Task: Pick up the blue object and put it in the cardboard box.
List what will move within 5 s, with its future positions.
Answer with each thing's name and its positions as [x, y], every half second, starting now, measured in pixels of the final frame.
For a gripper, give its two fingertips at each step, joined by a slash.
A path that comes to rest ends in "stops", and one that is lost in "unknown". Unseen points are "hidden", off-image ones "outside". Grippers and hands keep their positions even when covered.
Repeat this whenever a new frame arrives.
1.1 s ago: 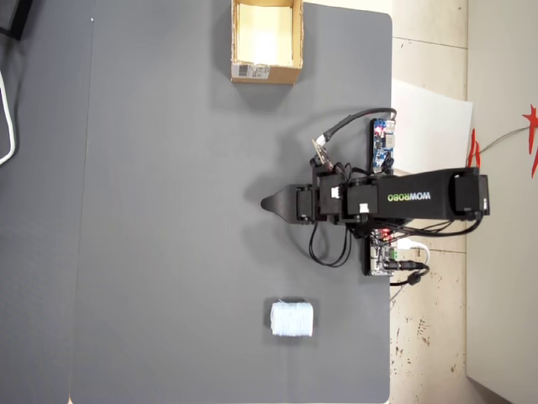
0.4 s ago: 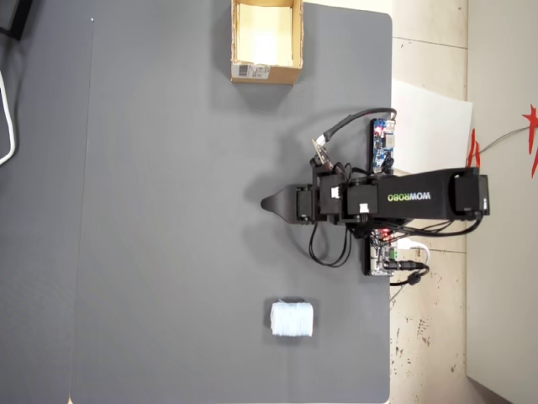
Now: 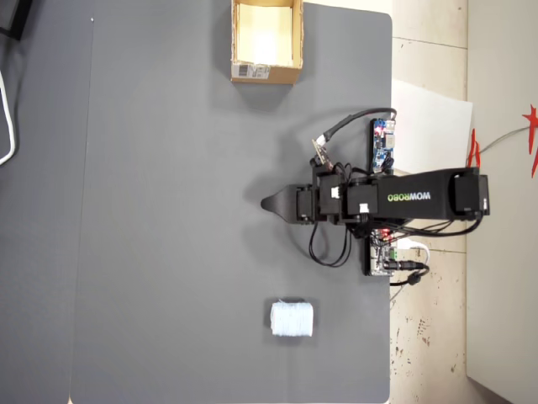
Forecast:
light blue spool of thread: [292, 319] [292, 319] [292, 319] [292, 319] [292, 319] [292, 319] [292, 319] [291, 319] [283, 297] [273, 258] [256, 176]
black robot gripper: [261, 204]/[266, 204] [261, 204]/[266, 204] [263, 220]/[267, 219] [277, 261]/[279, 246] [298, 303]/[297, 267] [305, 318]/[302, 276] [301, 351]/[298, 302] [292, 343]/[293, 302] [279, 314]/[285, 284] [265, 269]/[276, 254] [249, 170]/[261, 178]

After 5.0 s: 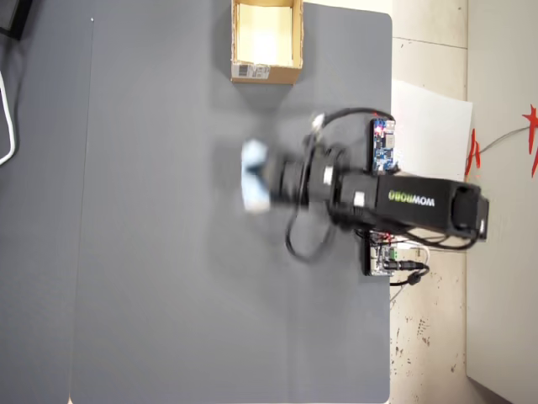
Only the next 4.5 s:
light blue spool of thread: [256, 176] [283, 94] [275, 38] [265, 32] [256, 29] stops
black robot gripper: [249, 170]/[261, 178] [280, 76]/[285, 113] [273, 15]/[274, 57] [271, 10]/[270, 53] [266, 10]/[267, 57] [250, 25]/[261, 67] [245, 127]/[254, 144] [246, 194]/[254, 195] [256, 209]/[261, 208] [261, 217]/[266, 216]

